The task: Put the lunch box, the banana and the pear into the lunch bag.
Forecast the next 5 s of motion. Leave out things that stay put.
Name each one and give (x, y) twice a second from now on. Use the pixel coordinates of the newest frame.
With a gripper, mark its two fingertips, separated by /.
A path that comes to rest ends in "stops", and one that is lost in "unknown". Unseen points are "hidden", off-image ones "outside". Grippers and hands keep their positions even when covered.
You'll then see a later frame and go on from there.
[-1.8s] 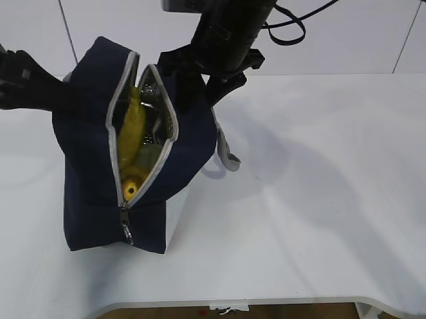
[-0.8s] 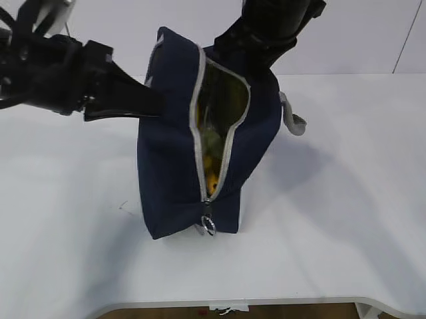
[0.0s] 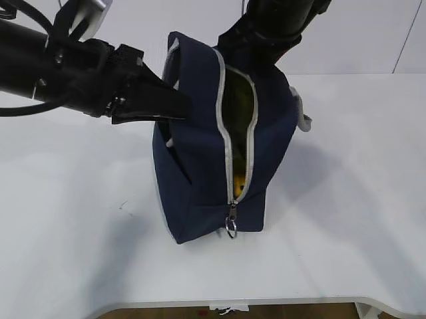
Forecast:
navy lunch bag: (221, 134) (214, 144) (211, 147) stops
robot's left gripper: (190, 110)/(195, 106) (172, 132)/(183, 120) (122, 116)/(131, 99) (44, 173)/(62, 167) (0, 175)/(16, 177) outside/(13, 178) outside/(13, 178) (5, 174)/(19, 175) stops
robot's right gripper: (260, 69)/(261, 68) (243, 66)/(266, 56) (252, 12)/(282, 4) (276, 45)/(309, 41) (279, 56)/(312, 52) (341, 122)/(369, 104) (372, 146)/(401, 126) (350, 195)/(376, 168) (293, 223)/(316, 192) (249, 221)/(274, 197) (242, 252)/(265, 228)

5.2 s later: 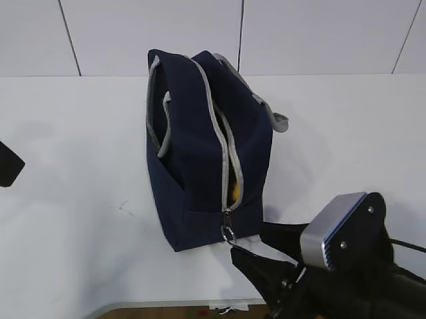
navy lunch bag: (209, 149) (209, 149) (209, 149) (209, 149) (209, 149) (209, 149) (209, 149) (209, 148) (209, 146) (204, 143) (199, 141)
robot's right gripper: (236, 258)/(259, 235) (230, 277)/(252, 259) (221, 263)/(243, 247) (213, 254)/(236, 239) (219, 253)/(233, 244) (228, 246)/(236, 242) (230, 250)/(230, 250) (239, 240)/(239, 240) (247, 231)/(247, 231) (230, 212)/(230, 212) (206, 182)/(206, 182)

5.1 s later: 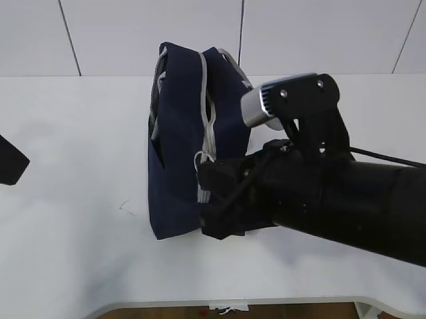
navy lunch bag: (198, 141) (193, 139) (188, 138) (184, 137) (180, 137) (178, 134) (178, 133) (177, 131) (176, 130) (177, 130) (175, 134)
robot's left gripper: (9, 173)/(22, 173) (9, 173)/(22, 173) (16, 159)/(27, 161) (23, 143)/(32, 148) (25, 142)/(34, 148) (57, 146)/(67, 153) (85, 151)/(100, 158) (104, 141)/(119, 148) (120, 132)/(135, 137) (146, 136)/(158, 138) (131, 158)/(131, 158)
robot's right gripper: (202, 177)/(202, 177) (183, 139)/(183, 139) (176, 122)/(176, 122) (171, 109)/(171, 109) (169, 102)/(169, 102) (167, 89)/(167, 89) (169, 79)/(169, 79) (164, 59)/(164, 59) stops

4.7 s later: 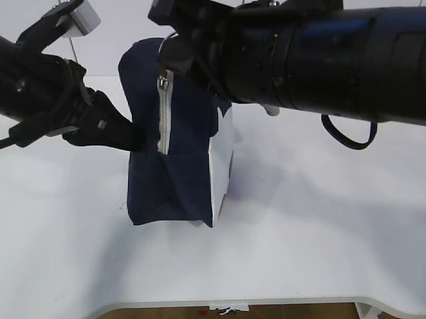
navy lunch bag: (177, 130) (173, 136) (171, 140) (172, 141) (173, 142) (171, 143) (175, 143) (175, 148) (172, 153) (172, 151) (168, 158)
robot's left gripper: (147, 142)/(147, 142) (121, 157)/(121, 157) (116, 160)/(116, 160) (114, 161)/(114, 161) (114, 163)/(114, 163) (111, 168)/(111, 168) (111, 171)/(111, 171) (110, 175)/(110, 175) (107, 180)/(107, 180) stops
robot's right gripper: (165, 58)/(165, 58) (162, 53)/(162, 53) (188, 38)/(188, 38) (208, 30)/(208, 30) (223, 16)/(223, 16) (206, 7)/(206, 7) (232, 6)/(232, 6) (241, 21)/(241, 21) (224, 26)/(224, 26) (233, 20)/(233, 20) (215, 30)/(215, 30)

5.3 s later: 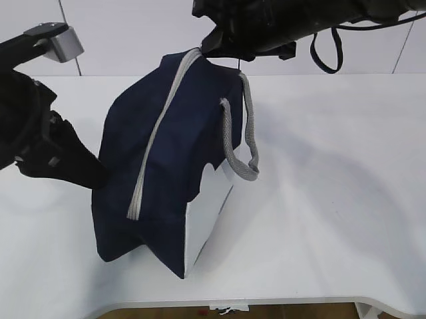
navy lunch bag: (166, 162) (157, 170) (148, 171) (138, 173) (128, 174) (118, 176) (109, 178) (106, 179) (106, 180) stops
robot's left gripper: (108, 178)/(112, 182) (98, 115)/(116, 121) (125, 123)/(137, 124) (123, 126)/(124, 126) (91, 118)/(91, 119) (71, 109)/(72, 110) (59, 101)/(60, 102) (59, 99)/(59, 100) (58, 98)/(59, 100) (59, 103)/(60, 104) (76, 112)/(77, 112)
robot's right gripper: (207, 52)/(207, 52) (193, 71)/(193, 71) (186, 72)/(186, 72) (182, 38)/(182, 38) (188, 35)/(188, 35) (208, 59)/(208, 59) (208, 96)/(208, 96) (207, 119)/(207, 119) (206, 124)/(206, 124) (202, 115)/(202, 115) (202, 116)/(202, 116)

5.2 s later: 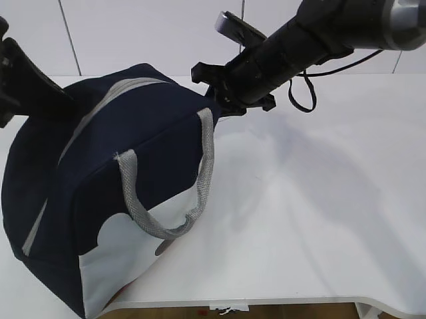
navy lunch bag: (109, 183) (110, 183) (110, 183) (110, 183) (106, 186) (99, 192) (96, 195) stops
robot's left gripper: (76, 111)/(77, 112) (79, 111)/(80, 112) (79, 110)/(80, 113) (78, 110)/(81, 113) (76, 106)/(84, 114) (72, 97)/(91, 113) (63, 83)/(83, 99) (48, 73)/(68, 91) outside outside outside
robot's right gripper: (200, 116)/(203, 117) (191, 114)/(212, 120) (200, 84)/(221, 85) (235, 79)/(257, 75) (252, 58)/(275, 52) (263, 16)/(290, 11) (286, 26)/(313, 19) (293, 7)/(323, 2) (336, 5)/(367, 1) outside outside

